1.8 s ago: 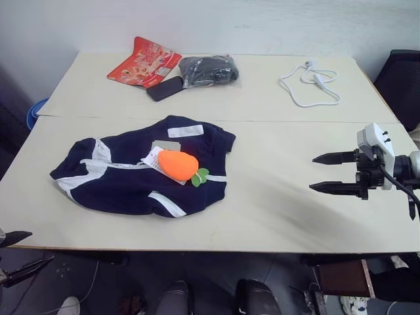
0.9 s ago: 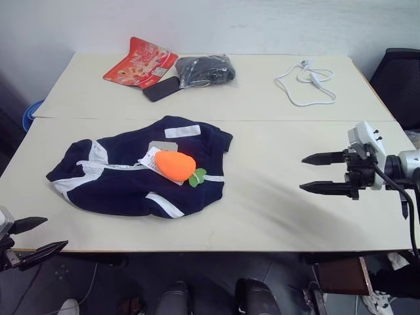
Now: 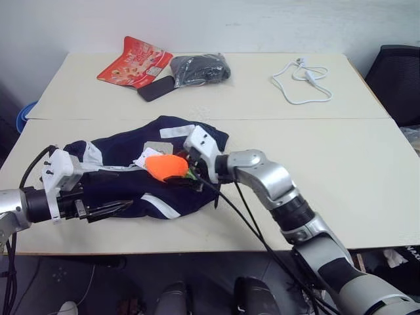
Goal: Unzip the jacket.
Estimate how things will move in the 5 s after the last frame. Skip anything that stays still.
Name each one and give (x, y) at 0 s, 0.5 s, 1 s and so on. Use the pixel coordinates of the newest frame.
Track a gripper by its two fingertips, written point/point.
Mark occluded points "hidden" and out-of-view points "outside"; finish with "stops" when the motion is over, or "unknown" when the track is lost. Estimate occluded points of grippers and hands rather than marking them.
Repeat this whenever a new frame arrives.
navy jacket with white trim: (140, 171) (143, 170) (140, 170) (139, 171) (143, 170) (141, 170) (138, 171) (157, 171) (212, 173) (241, 177) (238, 178)
orange plush carrot: (170, 169) (190, 157) (319, 158) (393, 165) (394, 170) (390, 171) (384, 168) (391, 172) (398, 176) (395, 175) (393, 174)
left gripper: (119, 175)/(133, 201) (141, 167)/(154, 194) (173, 162)/(184, 193) (185, 165)/(194, 196) (130, 183)/(136, 215) (70, 196)/(73, 229) (75, 186)/(78, 217) (99, 194)/(101, 205) (162, 194)/(162, 197) (190, 201)/(190, 204) (185, 203)/(185, 207)
right gripper: (168, 157)/(163, 179) (189, 150)/(187, 160) (318, 156)/(317, 160) (387, 156)/(386, 161) (317, 165)/(319, 183) (232, 194)/(240, 223) (190, 184)/(194, 211) (221, 190)/(223, 200) (283, 200)/(283, 203) (310, 203)/(310, 207) (306, 201)/(305, 215)

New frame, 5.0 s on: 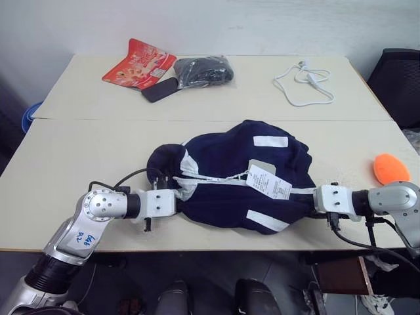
left gripper: (185, 203)/(185, 207) (186, 163)/(187, 187) (194, 147)/(195, 179) (205, 162)/(204, 186) (207, 165)/(204, 186) (209, 164)/(207, 185) stops
right gripper: (306, 201)/(305, 215) (282, 166)/(279, 195) (265, 154)/(261, 184) (265, 169)/(262, 182) (273, 167)/(270, 178) (275, 159)/(267, 181) (270, 158)/(261, 182) (264, 156)/(254, 180) (260, 149)/(250, 166) (281, 147)/(275, 157) (318, 149)/(317, 155)

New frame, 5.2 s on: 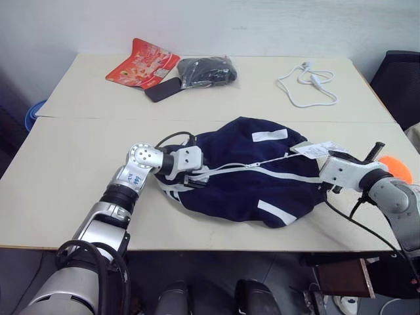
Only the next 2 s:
left gripper: (209, 167)/(207, 184) (213, 167)/(210, 184) (214, 165)/(209, 184) (206, 157)/(205, 183) (136, 158)/(138, 187)
right gripper: (327, 151)/(327, 155) (370, 146)/(370, 149) outside (348, 163)/(336, 169) (377, 165)/(360, 185)

